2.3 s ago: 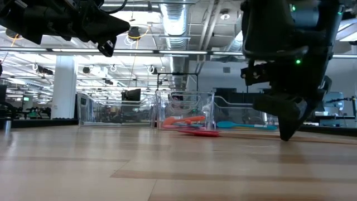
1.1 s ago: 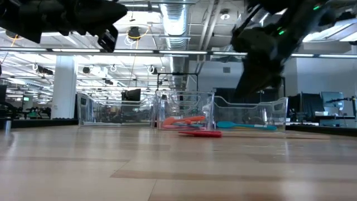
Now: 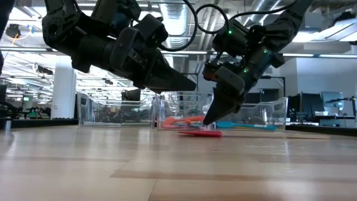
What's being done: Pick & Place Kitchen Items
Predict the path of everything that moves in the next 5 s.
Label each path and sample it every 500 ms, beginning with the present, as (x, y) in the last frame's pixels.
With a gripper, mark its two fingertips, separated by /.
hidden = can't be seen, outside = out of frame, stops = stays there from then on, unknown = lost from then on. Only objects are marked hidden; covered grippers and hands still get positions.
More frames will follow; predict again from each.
red spatula with wooden handle: (249, 135) (249, 134) (248, 133) (248, 132) (248, 132) (248, 132) (248, 132) (248, 132) (245, 129) (243, 127) (239, 111)
robot's left gripper: (196, 88)/(195, 88) (195, 88)/(195, 88) (195, 88)/(195, 88) (193, 96)/(193, 96) (197, 113)/(197, 115) (188, 113)/(188, 114) (184, 118)/(184, 128) (183, 126)/(183, 132) (188, 128)/(188, 132) (189, 136)/(189, 136) (189, 126)/(189, 126)
robot's right gripper: (203, 124)/(203, 124) (204, 124)/(204, 124) (206, 131)/(206, 131) (202, 138)/(202, 138) (203, 138)/(203, 138) (203, 139)/(203, 139) (200, 136)/(200, 136) (198, 134)/(198, 134) (198, 134)/(198, 134) (202, 122)/(202, 123) (237, 41)/(237, 41)

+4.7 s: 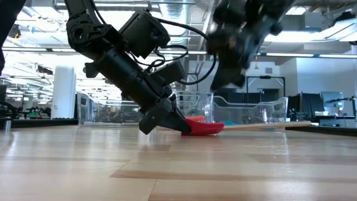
red spatula with wooden handle: (243, 127) (237, 101) (222, 62) (208, 63) (206, 64) (206, 64) (207, 64) (209, 64) (210, 63) (206, 59) (184, 45)
robot's left gripper: (189, 132)/(189, 132) (185, 107)/(185, 107) (174, 50)/(174, 50) (162, 54)/(162, 54) (163, 55)/(163, 55) (163, 55)/(163, 55) (163, 55)/(163, 55) (163, 55)/(163, 55) (166, 48)/(168, 48) (154, 9)/(156, 8) outside
robot's right gripper: (211, 91)/(211, 91) (253, 27)/(253, 27) (270, 53)/(270, 53) (263, 66)/(263, 67) (239, 47)/(238, 46) (218, 65)/(217, 59) (218, 79)/(217, 75) (220, 72)/(220, 71) (220, 71)/(220, 71) (209, 61)/(209, 61) (185, 48)/(185, 48)

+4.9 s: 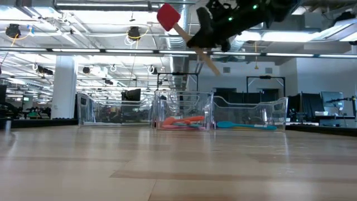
red spatula with wooden handle: (186, 38) (176, 71) (177, 88) (180, 99) (180, 107) (180, 112) stops
robot's left gripper: outside outside outside (131, 10)/(131, 10) (128, 20)/(128, 20) (129, 19)/(129, 19) (131, 15)/(131, 15) outside outside outside outside
robot's right gripper: (187, 46)/(188, 46) (175, 74)/(175, 75) (176, 92)/(176, 92) (178, 102)/(179, 102) (174, 100)/(183, 101) (180, 73)/(184, 73) (160, 48)/(160, 48) (185, 19)/(185, 19) outside outside outside

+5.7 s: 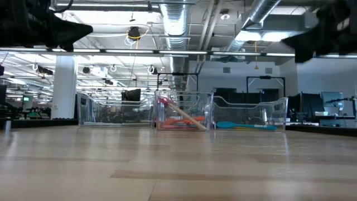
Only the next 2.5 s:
robot's right gripper: (280, 38)/(280, 38) (280, 52)/(280, 52) stops

